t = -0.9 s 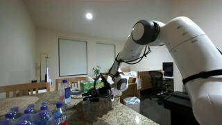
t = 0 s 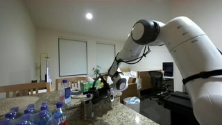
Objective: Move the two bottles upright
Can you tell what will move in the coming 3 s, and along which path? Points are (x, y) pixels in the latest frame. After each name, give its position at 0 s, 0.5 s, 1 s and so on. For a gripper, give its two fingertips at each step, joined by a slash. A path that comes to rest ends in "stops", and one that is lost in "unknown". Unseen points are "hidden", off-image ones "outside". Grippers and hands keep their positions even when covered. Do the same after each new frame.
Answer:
gripper: (85, 103)/(83, 95) (86, 105)/(83, 96) (90, 89)/(85, 80) (87, 80)/(79, 71) (92, 82)/(79, 76) (113, 80)/(98, 81) (123, 75)/(110, 79)

